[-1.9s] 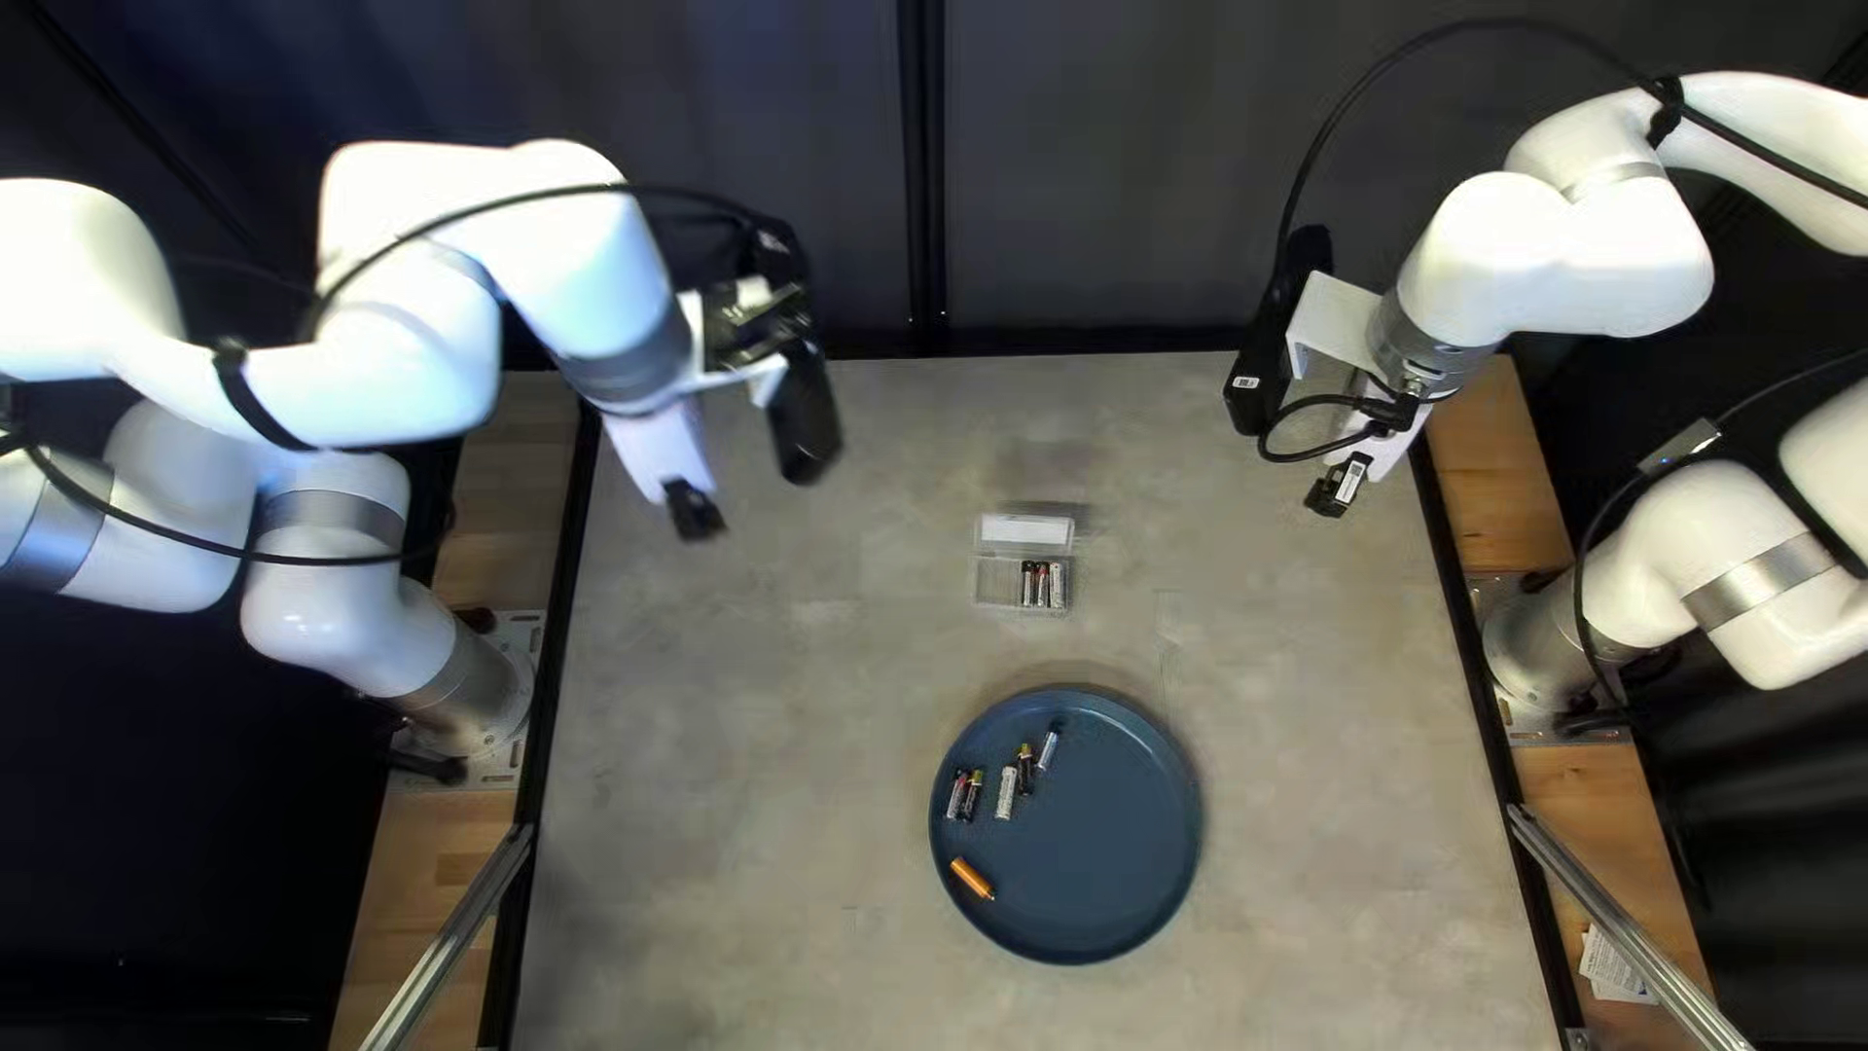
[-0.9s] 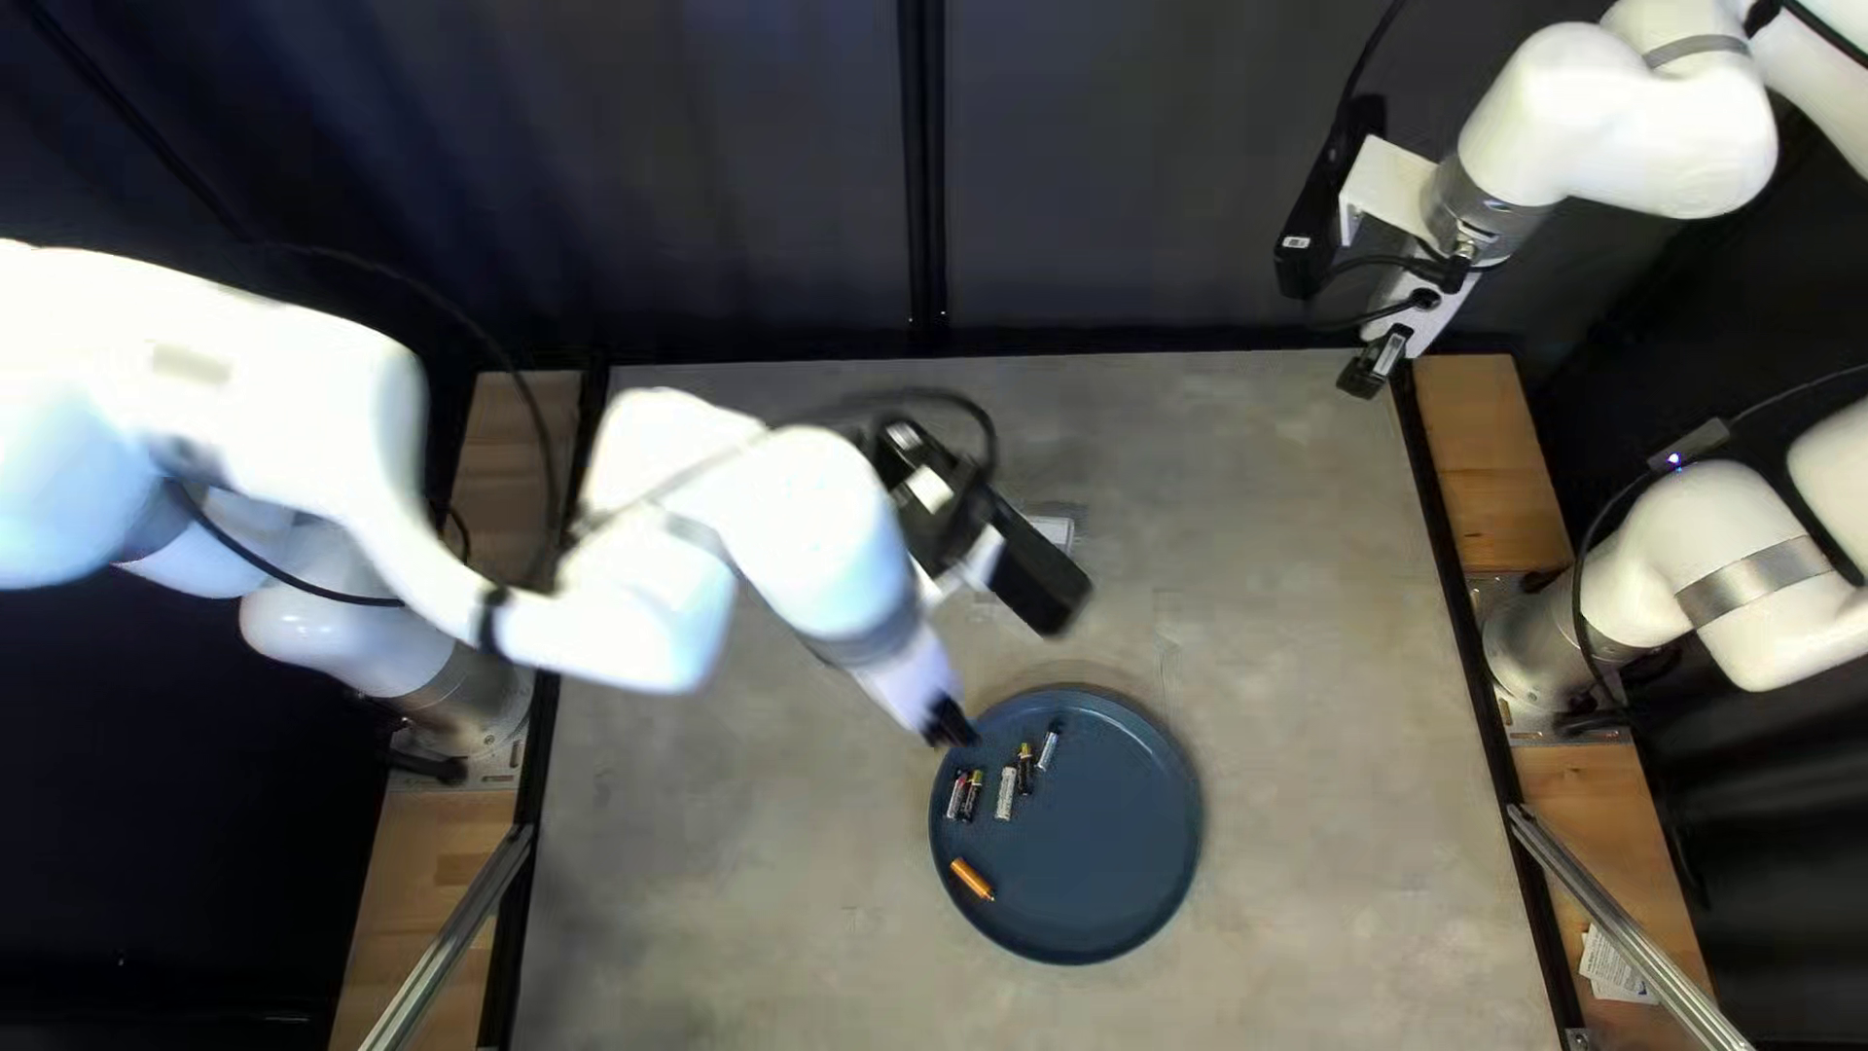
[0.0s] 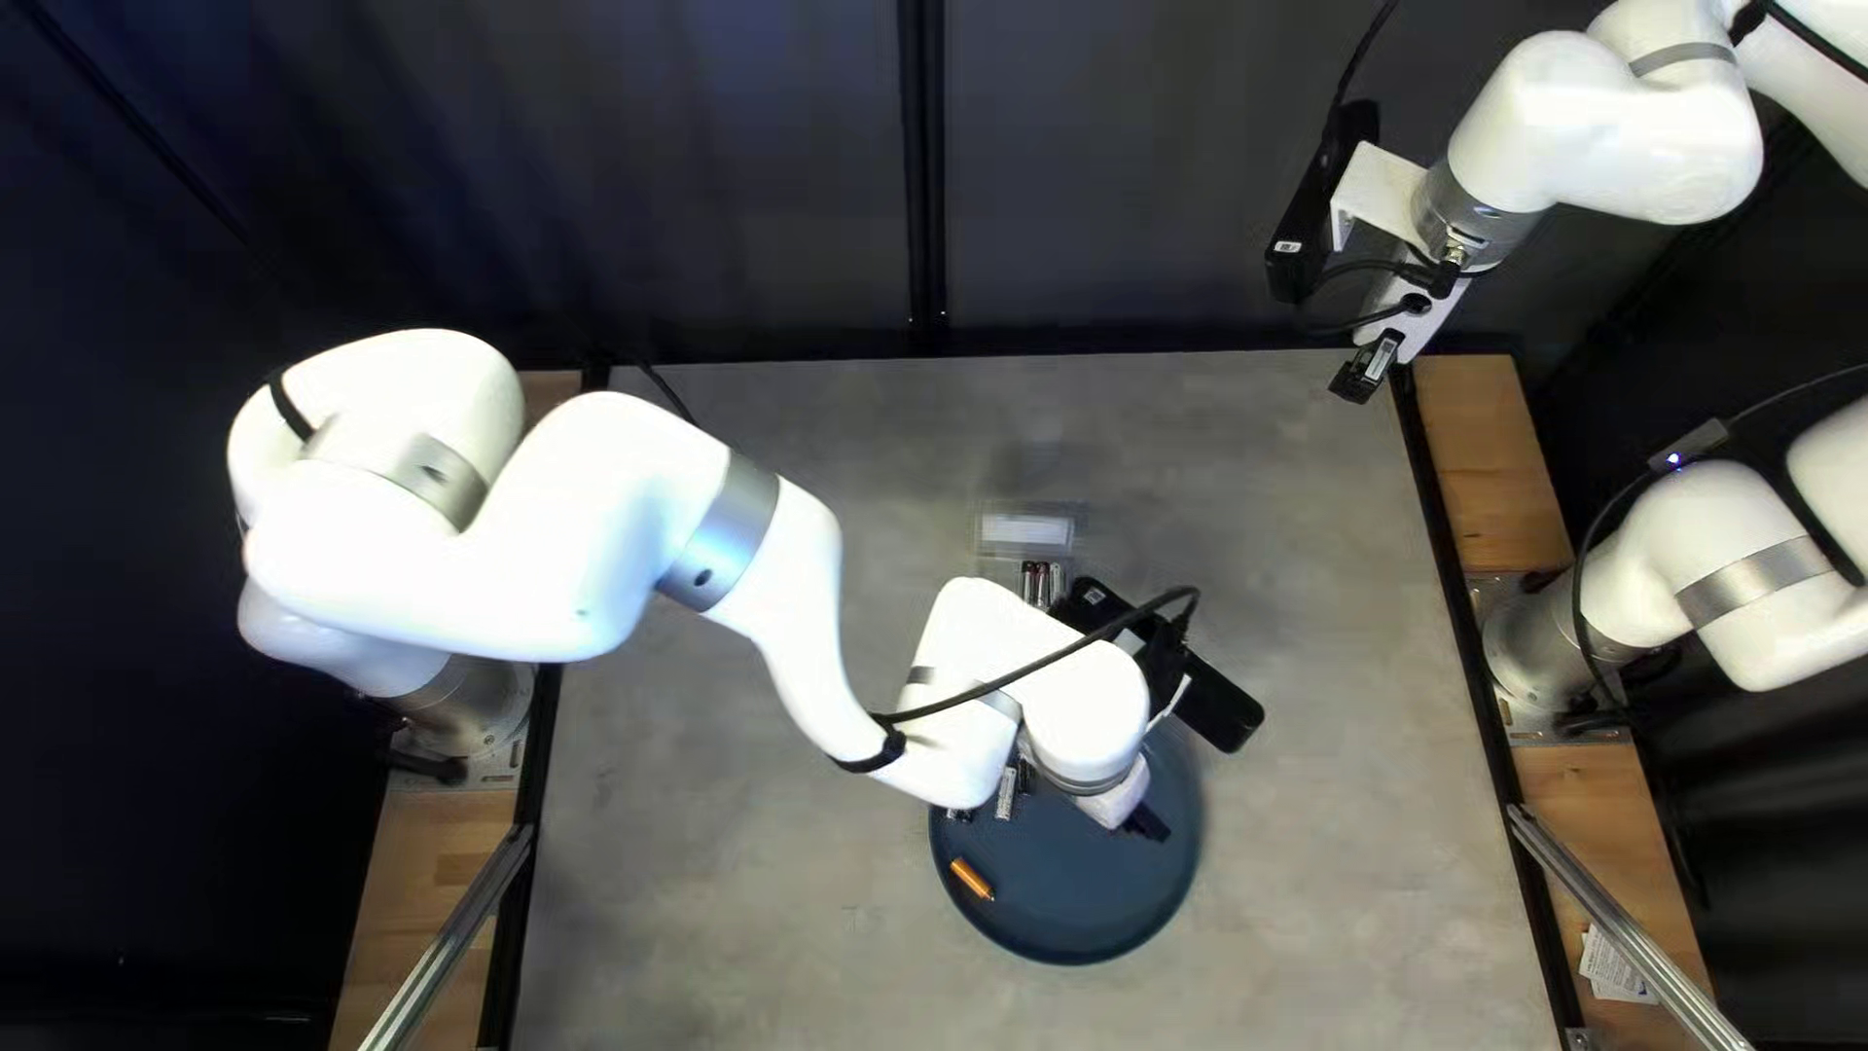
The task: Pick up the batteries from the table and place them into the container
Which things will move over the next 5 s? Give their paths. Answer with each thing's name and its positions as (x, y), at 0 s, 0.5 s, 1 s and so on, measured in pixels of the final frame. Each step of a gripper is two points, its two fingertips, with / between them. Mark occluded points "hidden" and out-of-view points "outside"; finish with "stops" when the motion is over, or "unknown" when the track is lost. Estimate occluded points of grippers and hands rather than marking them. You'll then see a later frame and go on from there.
robot's left gripper: (1039, 734)/(1119, 800) (1037, 720)/(1113, 780) (1036, 716)/(1115, 769) (1034, 712)/(1114, 763) (1053, 717)/(1098, 745) (1074, 727)/(1074, 727) (1036, 719)/(1115, 775) (1032, 738)/(1083, 824) (1056, 722)/(1090, 810) (1062, 730)/(1097, 819) (1083, 778)/(1083, 778)

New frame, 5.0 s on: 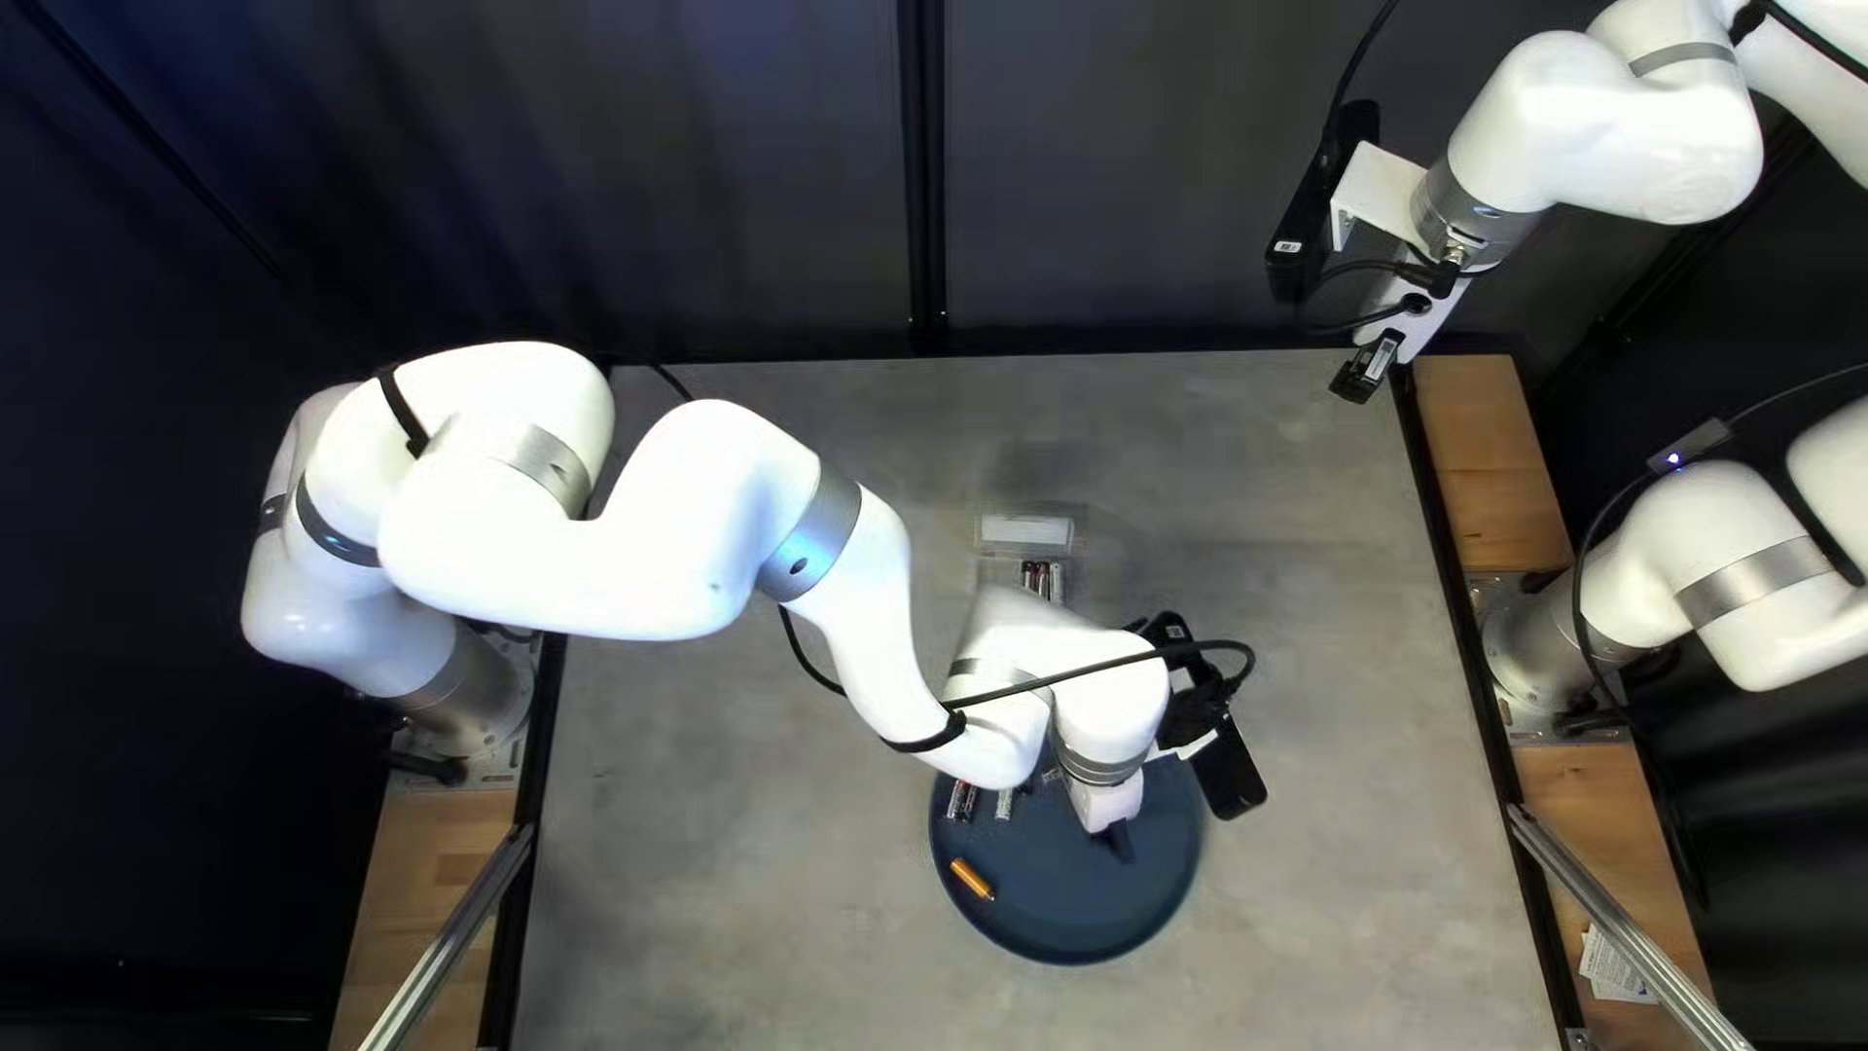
robot's left gripper: (1083, 780)/(1083, 780) (1081, 771)/(1081, 771) (1055, 731)/(1103, 817) (1042, 716)/(1083, 803) (1047, 725)/(1075, 795) (1042, 718)/(1069, 789) (1037, 703)/(1071, 790) (1041, 704)/(1075, 792) (1040, 707)/(1075, 796) (1047, 713)/(1086, 801) (1068, 724)/(1108, 811)

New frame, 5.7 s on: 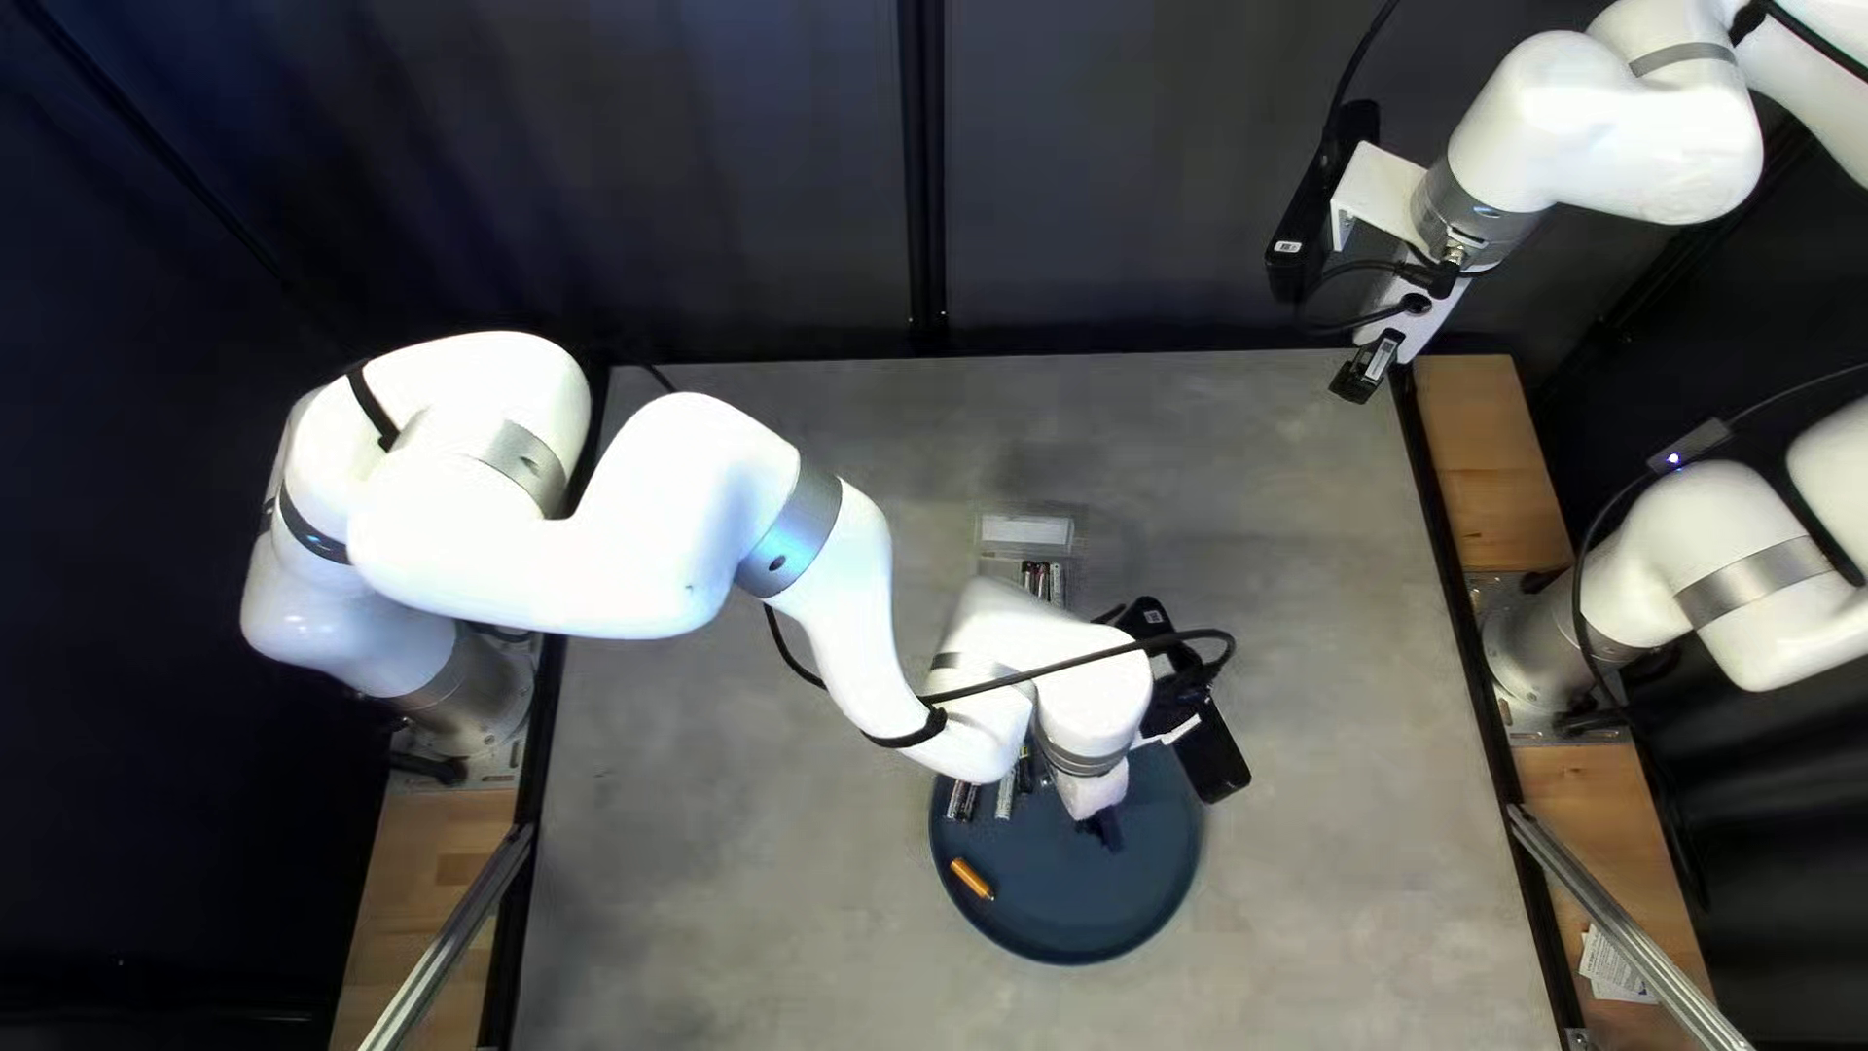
grey and black battery: (1045, 765) (1045, 765) hidden (1042, 642) hidden hidden (998, 593) hidden hidden hidden hidden
robot's left gripper: (1048, 720)/(1088, 806) (1065, 761)/(1065, 761) (1071, 767)/(1071, 767) (1049, 653)/(1049, 653) (1007, 602)/(1007, 602) (990, 580)/(990, 580) (987, 571)/(987, 571) (984, 567)/(984, 567) (985, 562)/(985, 562) (984, 559)/(991, 559) (944, 552)/(1032, 564)

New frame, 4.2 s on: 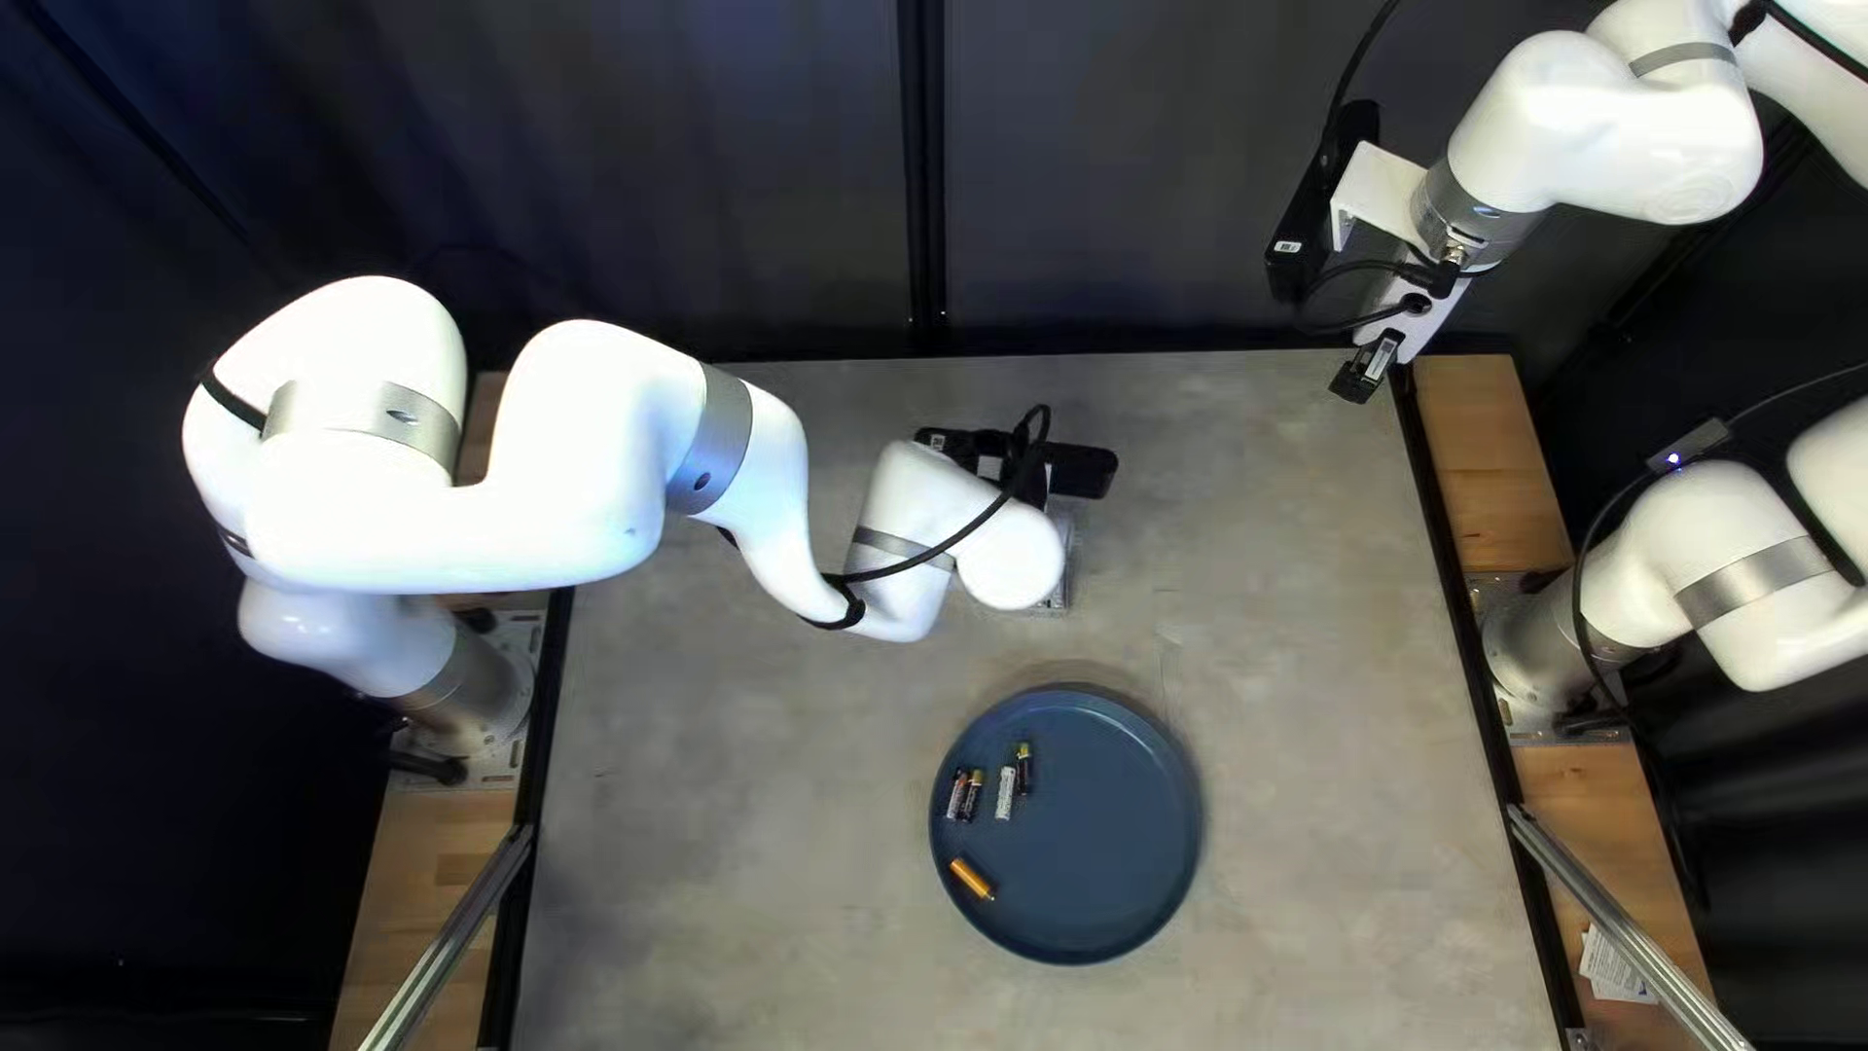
robot's left gripper: (986, 560)/(986, 560) (946, 553)/(1033, 563) (949, 559)/(1039, 574) (984, 662)/(1074, 703) (1013, 737)/(1108, 762) (997, 730)/(1090, 745) (998, 724)/(1090, 735) (1041, 728)/(1041, 728) (1058, 733)/(1058, 733) (1034, 633)/(1034, 633) (984, 549)/(984, 549)

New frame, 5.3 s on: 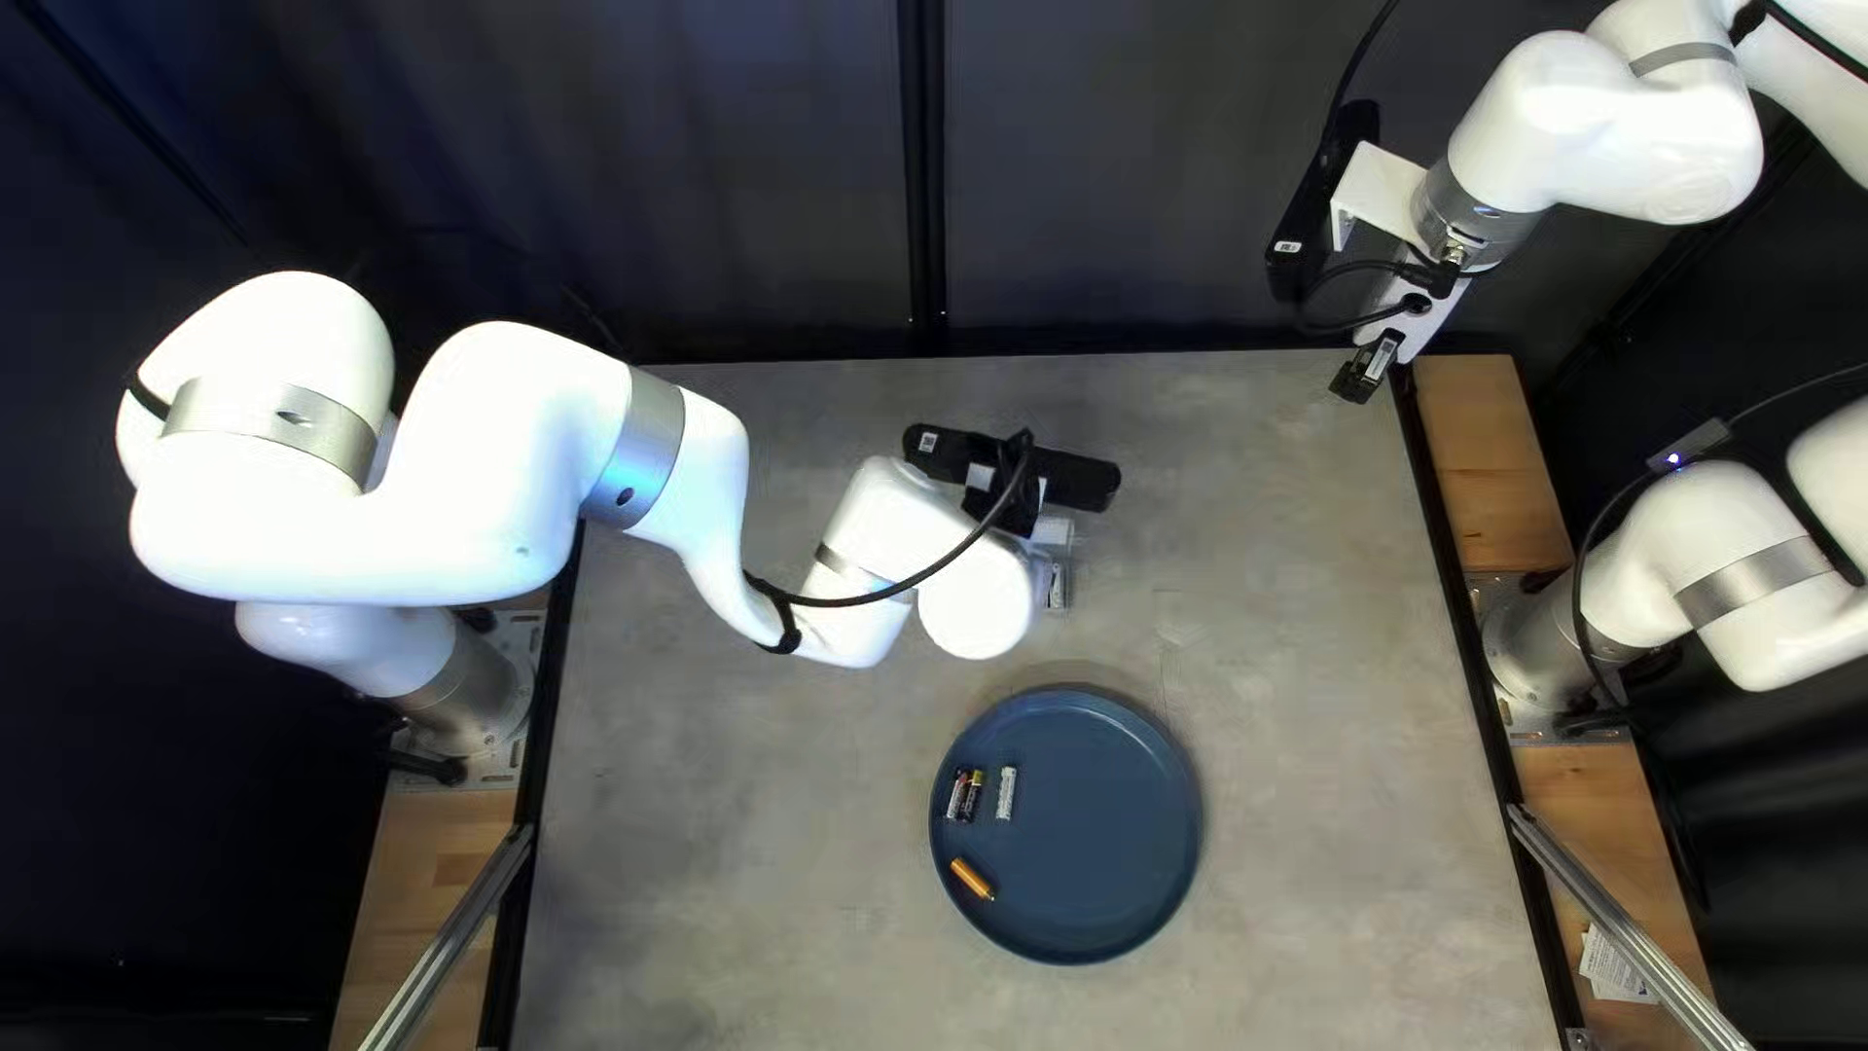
robot's left gripper: (986, 547)/(986, 547) (986, 545)/(986, 545) (961, 520)/(961, 520) (968, 526)/(968, 526) (969, 532)/(969, 532) (972, 533)/(972, 533) (934, 545)/(1021, 537) (936, 555)/(1027, 552) (953, 656)/(1044, 686) (996, 727)/(1090, 751) (996, 739)/(1088, 763)

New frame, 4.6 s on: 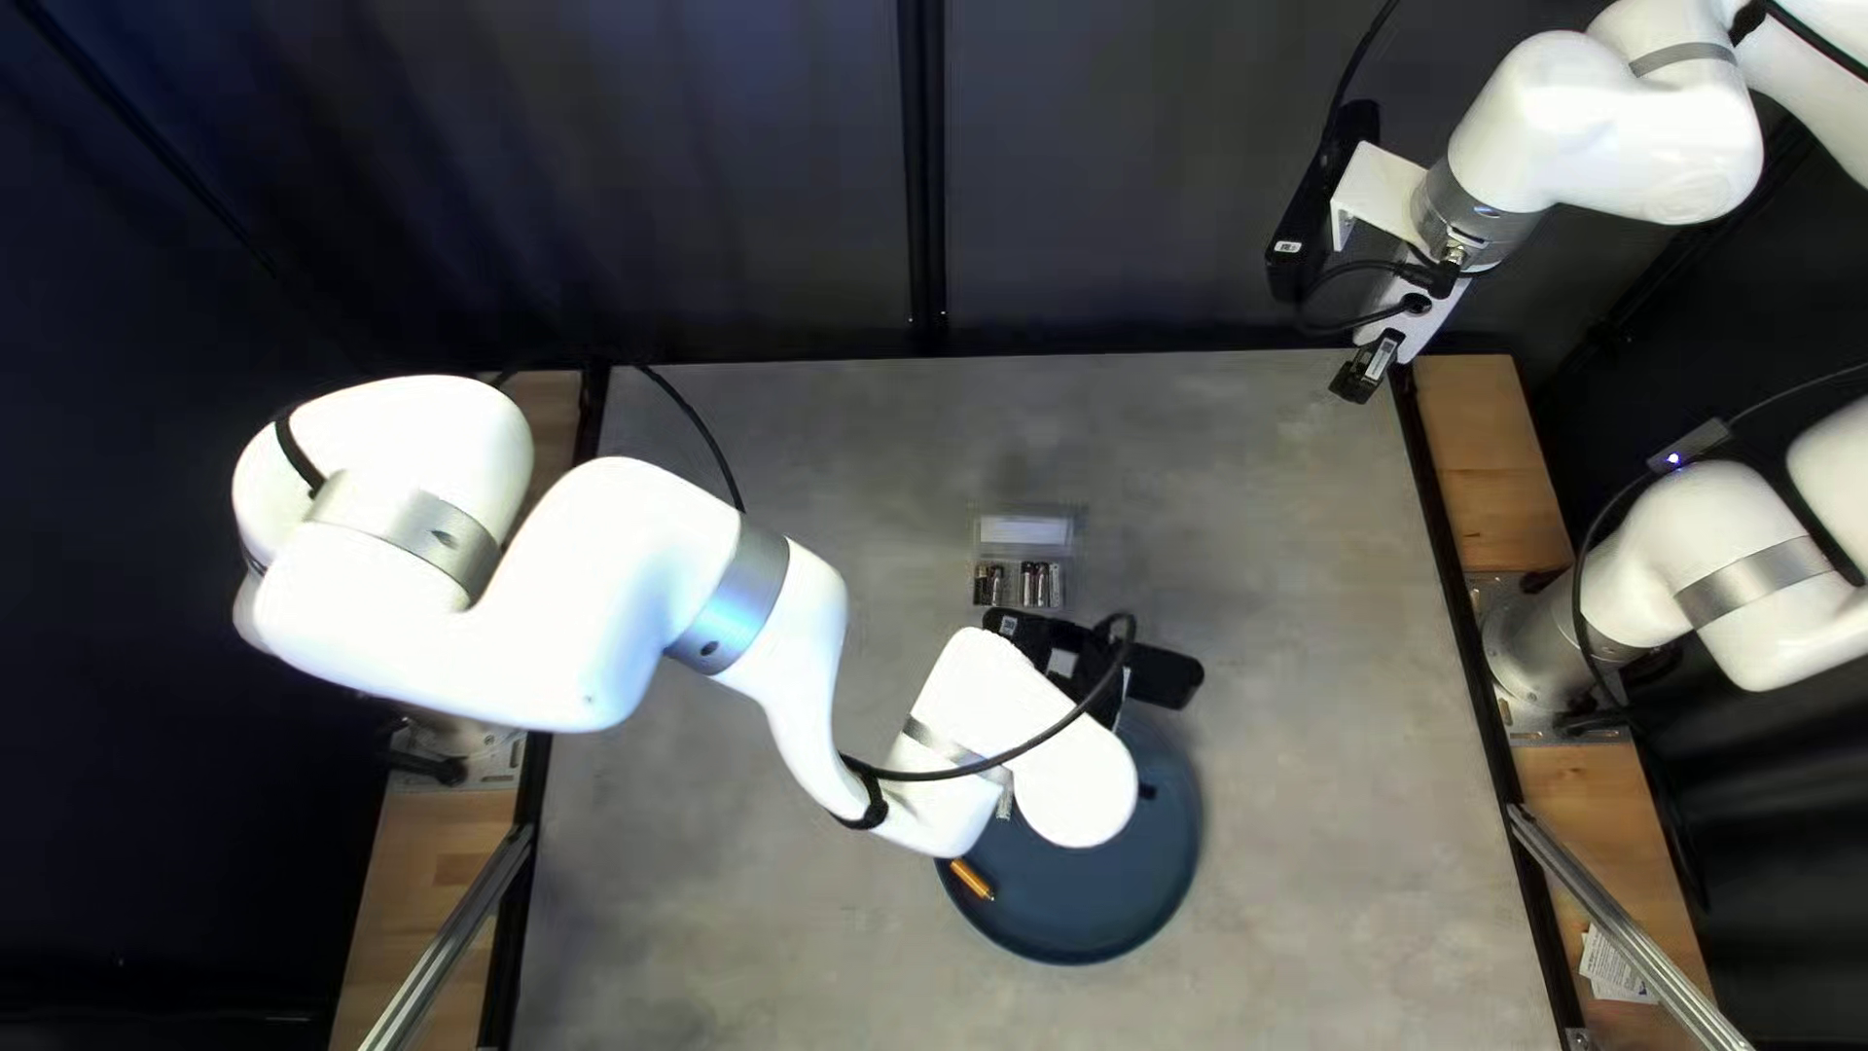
white battery: (1004, 791) (1004, 791) (1004, 791) (1004, 791) (1005, 791) (1006, 791) (1007, 791) (1014, 804) (1022, 819) (1029, 833) (1030, 835)
robot's left gripper: (1000, 734)/(1094, 759) (994, 738)/(1084, 761) (984, 736)/(1073, 754) (979, 737)/(1071, 758) (978, 743)/(1069, 764) (986, 741)/(1077, 762) (1039, 750)/(1039, 750) (994, 757)/(1078, 765) (994, 761)/(1083, 797) (1008, 773)/(1075, 849) (1012, 779)/(1070, 861)

